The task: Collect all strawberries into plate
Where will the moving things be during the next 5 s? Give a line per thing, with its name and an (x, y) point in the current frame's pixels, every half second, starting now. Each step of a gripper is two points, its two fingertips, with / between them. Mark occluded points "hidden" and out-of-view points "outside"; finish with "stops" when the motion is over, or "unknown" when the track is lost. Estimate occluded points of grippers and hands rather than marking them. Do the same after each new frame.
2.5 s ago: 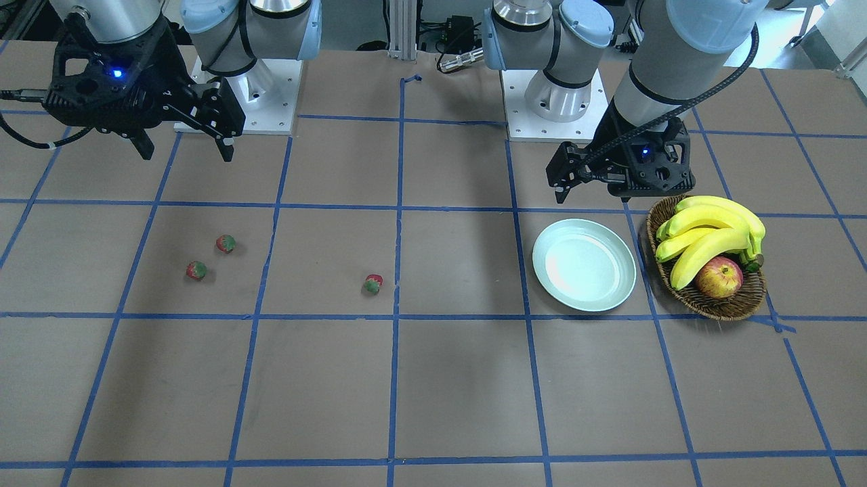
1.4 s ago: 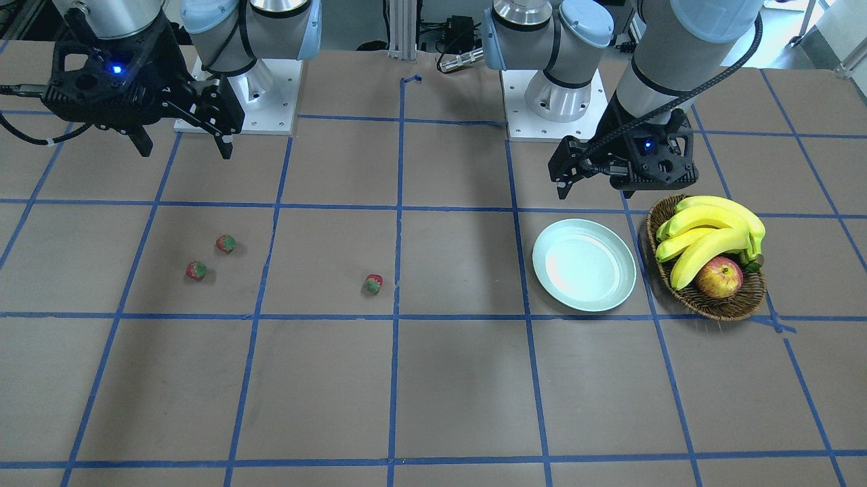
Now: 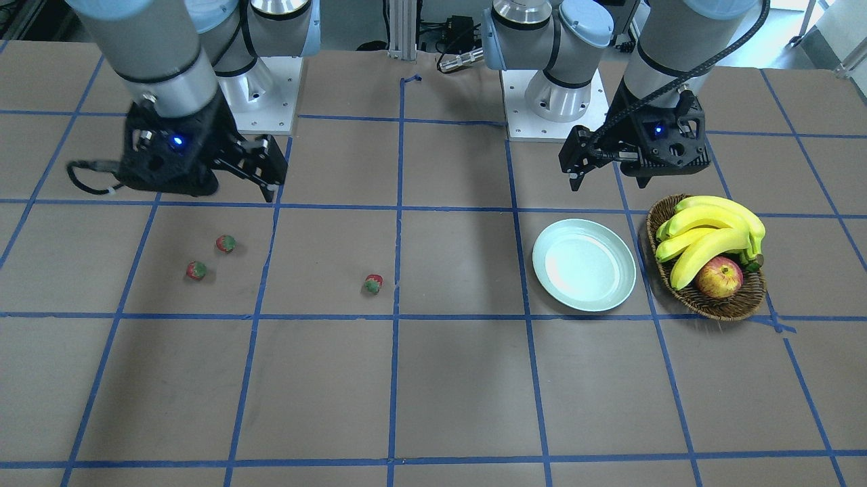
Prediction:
red strawberry: (373, 284) (373, 284) (373, 284) hidden hidden hidden hidden hidden hidden (481, 284) (481, 284)
robot's right gripper: (270, 197)/(203, 192) (369, 266)/(318, 263) (386, 279)/(341, 274) (389, 282)/(350, 277) (379, 285)/(363, 284) (420, 278)/(404, 276) (471, 273)/(455, 270) (480, 271)/(447, 266) (441, 261)/(393, 252) (323, 252)/(272, 243) (253, 261)/(206, 251)

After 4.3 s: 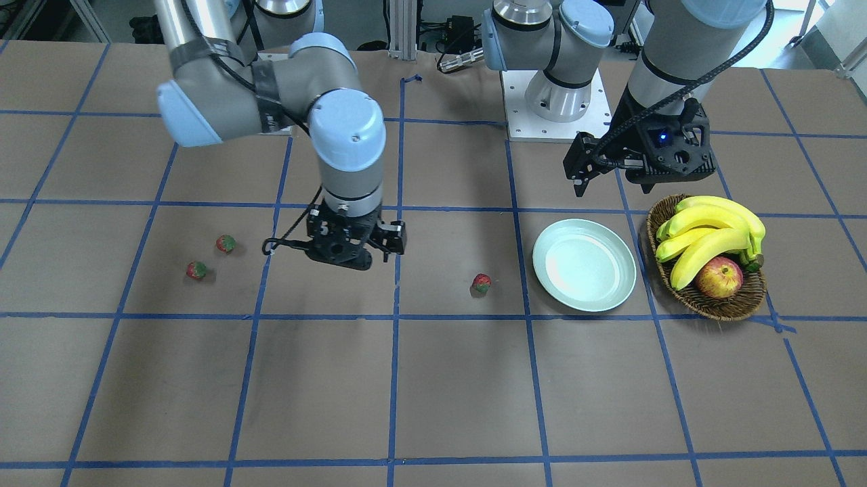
red strawberry: (225, 243) (225, 243) (225, 243) (225, 243) (225, 243) hidden hidden hidden hidden hidden (455, 273)
robot's right gripper: (383, 256)/(333, 246) (275, 258)/(226, 249) (246, 256)/(201, 246) (247, 249)/(211, 239) (239, 247)/(222, 242) (301, 258)/(283, 254) (422, 272)/(405, 267) (464, 271)/(447, 266) (471, 270)/(441, 261) (474, 270)/(430, 258) (379, 281)/(329, 273)

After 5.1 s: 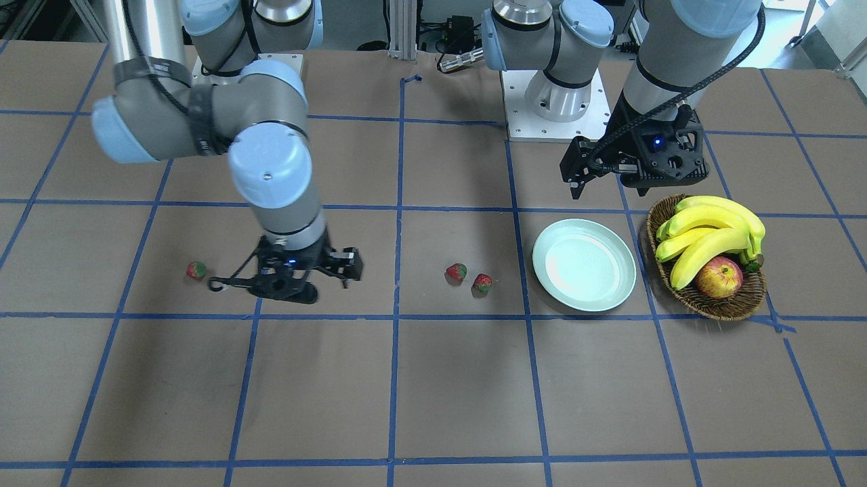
red strawberry: (196, 271) (196, 271) (197, 271) (198, 271) (199, 271) (269, 263) (365, 253) (392, 252) (419, 252) (432, 251) (431, 250)
robot's right gripper: (348, 282)/(296, 275) (228, 275)/(177, 267) (226, 280)/(178, 274) (218, 272)/(177, 266) (205, 271)/(187, 268) (276, 271)/(259, 267) (391, 251)/(376, 246) (440, 247)/(426, 241) (446, 248)/(426, 240) (451, 249)/(408, 235) (372, 251)/(320, 241)

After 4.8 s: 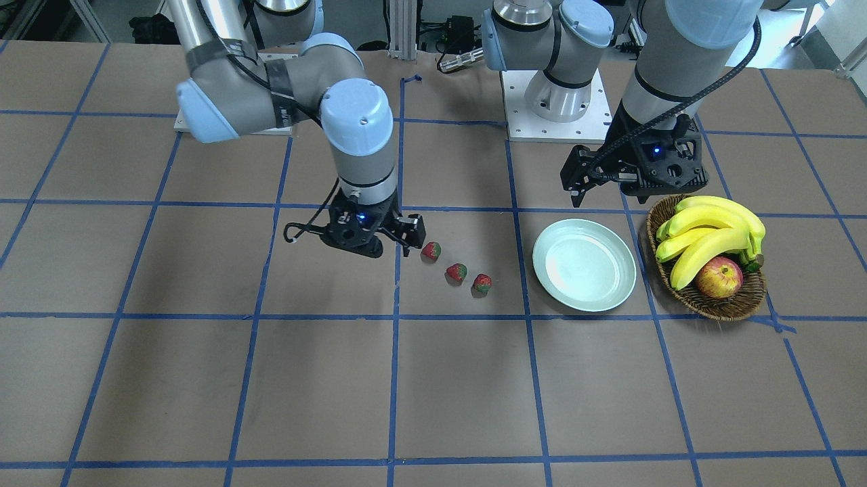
red strawberry: (481, 284) (481, 284) (481, 284) (481, 284) (481, 284) (481, 284) (482, 283) (483, 283) (509, 284) (554, 287) (599, 289)
robot's left gripper: (636, 200)/(576, 204) (632, 203)/(574, 208) (598, 236)/(543, 237) (553, 274)/(503, 271) (527, 277)/(481, 272) (516, 278)/(471, 274) (507, 280)/(467, 277) (494, 280)/(476, 278) (495, 285)/(480, 284) (544, 292)/(527, 291) (609, 287)/(593, 286)
robot's right gripper: (406, 251)/(359, 239) (319, 237)/(260, 231) (278, 179)/(206, 172) (278, 167)/(203, 162) (268, 167)/(191, 167) (235, 170)/(160, 167) (229, 162)/(152, 159) (227, 161)/(150, 157) (229, 160)/(152, 156) stops

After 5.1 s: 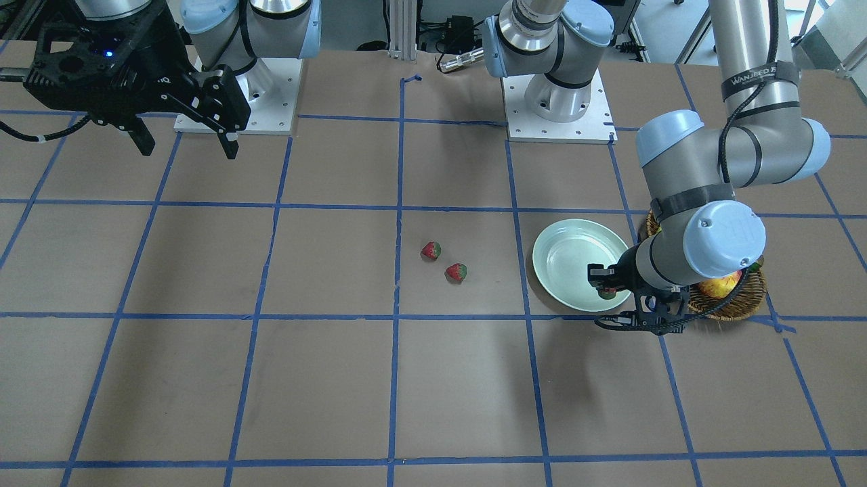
red strawberry: (607, 289) (604, 280) (602, 271) (607, 266) (612, 261) stops
red strawberry: (455, 273) (455, 273) (455, 273) (455, 273) (455, 273) (455, 273) (455, 273) (455, 273) (457, 271) (459, 269) (480, 278)
robot's left gripper: (614, 285)/(598, 285) (617, 269)/(602, 268) (621, 267)/(597, 267) (626, 281)/(579, 285) (559, 296)/(510, 297) (501, 289)/(453, 286) (486, 281)/(440, 277) (483, 274)/(441, 271) (480, 272)/(443, 269) (469, 269)/(454, 268) (479, 281)/(463, 280)

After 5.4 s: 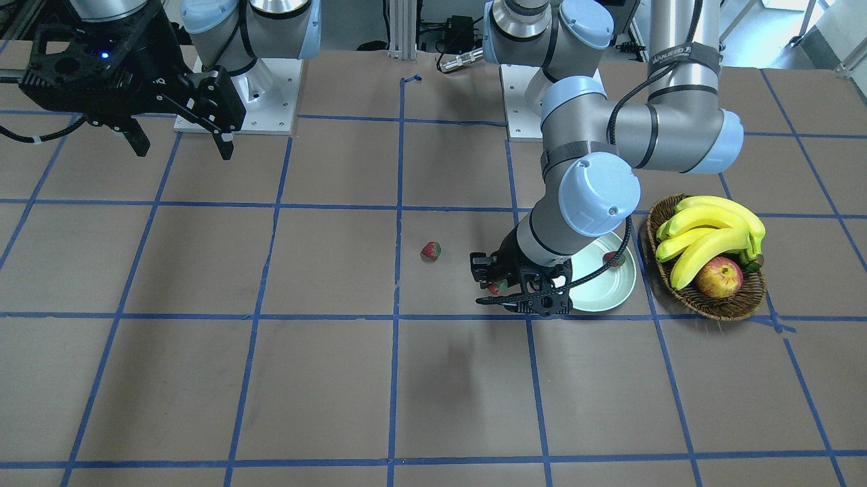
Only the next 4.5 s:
red strawberry: (496, 285) (558, 278) (615, 272) stops
robot's left gripper: (505, 285)/(487, 284) (595, 287)/(576, 285) (618, 268)/(601, 268) (624, 266)/(596, 266) (606, 276)/(558, 278) (505, 270)/(456, 269) (467, 269)/(421, 263) (456, 259)/(414, 254) (452, 255)/(419, 251) (446, 255)/(422, 252)

